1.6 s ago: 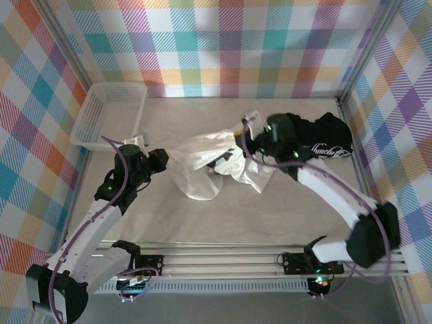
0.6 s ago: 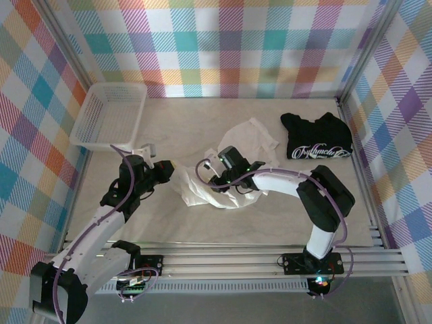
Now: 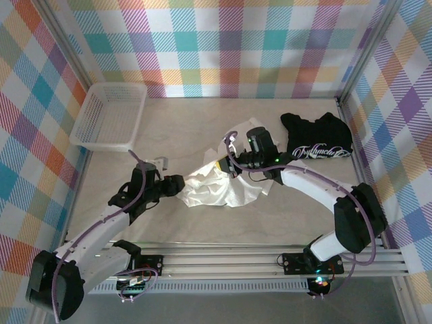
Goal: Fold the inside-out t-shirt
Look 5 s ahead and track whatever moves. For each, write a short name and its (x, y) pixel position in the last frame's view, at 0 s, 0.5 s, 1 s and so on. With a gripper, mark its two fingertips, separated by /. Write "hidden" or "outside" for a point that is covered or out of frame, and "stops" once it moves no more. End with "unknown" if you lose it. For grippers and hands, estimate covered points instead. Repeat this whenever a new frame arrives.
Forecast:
robot's left gripper: (175, 181)/(183, 180) (197, 168)/(210, 172) (214, 169)/(214, 169) (218, 169)/(218, 169) (217, 168)/(217, 168) (194, 159)/(198, 159) (195, 170)/(205, 172) (211, 180)/(219, 182) (215, 184)/(223, 186) (218, 171)/(226, 172) (224, 171)/(224, 171)
robot's right gripper: (217, 164)/(217, 164) (218, 162)/(218, 162) (234, 157)/(237, 156) (233, 179)/(241, 174) (224, 186)/(232, 181) (225, 178)/(225, 178) (224, 174)/(224, 173) (225, 171)/(226, 171) (226, 168)/(227, 168) (227, 167)/(227, 167) (229, 165)/(232, 164)

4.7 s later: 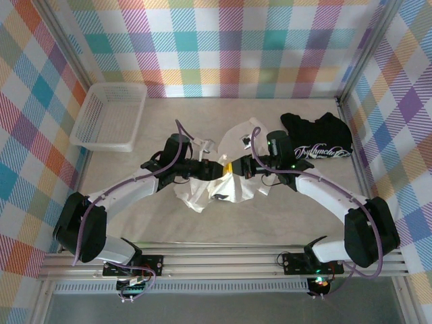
white t-shirt: (229, 167) (229, 168) (229, 169) (229, 169) (229, 169) (229, 168) (229, 169) (227, 173) (225, 176) stops
robot's left gripper: (221, 170)/(226, 171) (231, 177)/(231, 177) (242, 173)/(242, 173) (234, 168)/(242, 168) (214, 171)/(227, 173) (227, 171)/(233, 173) (221, 168)/(221, 169) (215, 175)/(215, 175) (191, 161)/(196, 162) (187, 168)/(198, 170) (205, 172)/(205, 172)
robot's right gripper: (227, 167)/(228, 166) (236, 163)/(243, 163) (248, 185)/(259, 182) (233, 183)/(244, 179) (245, 171)/(246, 171) (244, 170)/(245, 170) (244, 164)/(246, 162) (242, 166)/(242, 166) (229, 171)/(229, 171) (225, 167)/(225, 167) (233, 163)/(233, 163)

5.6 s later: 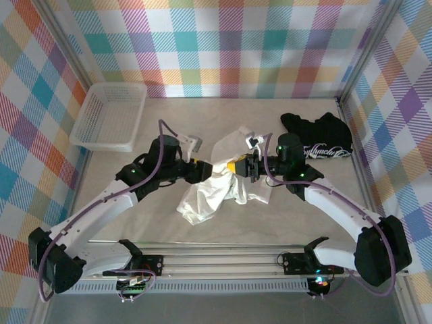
robot's left gripper: (201, 163)/(212, 168) (221, 168)/(221, 168) (218, 157)/(218, 157) (216, 157)/(216, 157) (196, 160)/(200, 160) (187, 173)/(195, 173) (196, 173)/(203, 173) (199, 165)/(205, 166) (204, 161)/(204, 161) (201, 164)/(201, 164) (186, 167)/(186, 167)
robot's right gripper: (229, 165)/(229, 164) (229, 165)/(229, 165) (234, 162)/(238, 160) (237, 168)/(239, 167) (222, 165)/(222, 165) (210, 164)/(210, 164) (210, 162)/(210, 162) (210, 162)/(210, 161) (213, 161)/(213, 161) (222, 160)/(222, 160) (224, 161)/(225, 161)

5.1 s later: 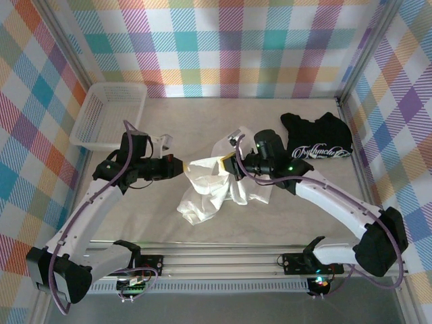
robot's left gripper: (184, 167)/(184, 167) (173, 181)/(179, 180) (183, 186)/(189, 184) (176, 178)/(176, 178) (194, 179)/(194, 180) (210, 182)/(210, 182) (205, 167)/(212, 168) (199, 174)/(208, 181) (206, 178)/(215, 187) (211, 175)/(217, 182) (210, 177)/(217, 185)
robot's right gripper: (222, 161)/(223, 160) (200, 167)/(201, 166) (197, 163)/(197, 163) (212, 160)/(212, 159) (241, 164)/(243, 163) (252, 165)/(252, 165) (248, 163)/(249, 163) stops

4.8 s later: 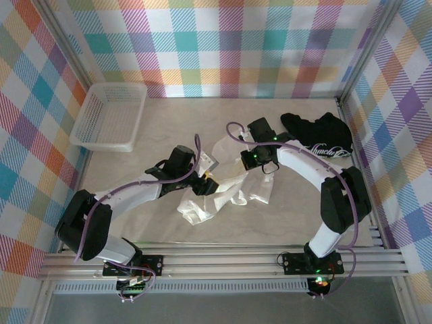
white t-shirt: (227, 176) (227, 176) (227, 175) (228, 175) (228, 175) (227, 174) (225, 174) (223, 173) (209, 157) (201, 148) (199, 167)
robot's left gripper: (210, 176)/(217, 185) (211, 177)/(215, 182) (213, 176)/(213, 176) (214, 175)/(214, 175) (211, 182)/(211, 182) (188, 163)/(188, 163) (163, 158)/(163, 158) (162, 157)/(162, 157) (131, 122)/(132, 122) (104, 107)/(104, 106) (127, 132)/(127, 132)
robot's right gripper: (246, 162)/(247, 161) (246, 161)/(246, 161) (245, 159)/(246, 159) (249, 149)/(250, 149) (247, 151)/(254, 149) (234, 152)/(246, 147) (252, 165)/(267, 163) (258, 159)/(263, 158) (293, 118)/(294, 118) (298, 113)/(299, 113) (260, 142)/(261, 143)

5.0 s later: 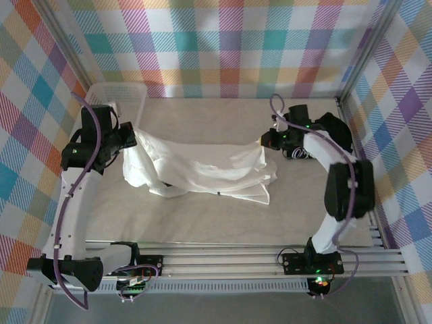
white t-shirt: (199, 167) (199, 167) (199, 167) (199, 167) (199, 167) (201, 165) (202, 152) (202, 133) (202, 129) (203, 126) (196, 145)
robot's left gripper: (127, 132)/(127, 131) (128, 132)/(129, 132) (131, 133)/(131, 133) (131, 133)/(132, 133) (132, 133)/(132, 133) (131, 133)/(131, 133) (121, 126)/(121, 126) (57, 83)/(57, 83) (65, 83)/(65, 83) (91, 64)/(92, 64) (29, 67)/(29, 67)
robot's right gripper: (261, 142)/(261, 142) (260, 148)/(267, 150) (254, 161)/(262, 160) (259, 161)/(262, 160) (260, 160)/(261, 159) (271, 130)/(271, 130) (287, 117)/(287, 117) (332, 95)/(332, 94) (333, 95)/(334, 95) (313, 83)/(313, 83) (338, 89)/(339, 89)

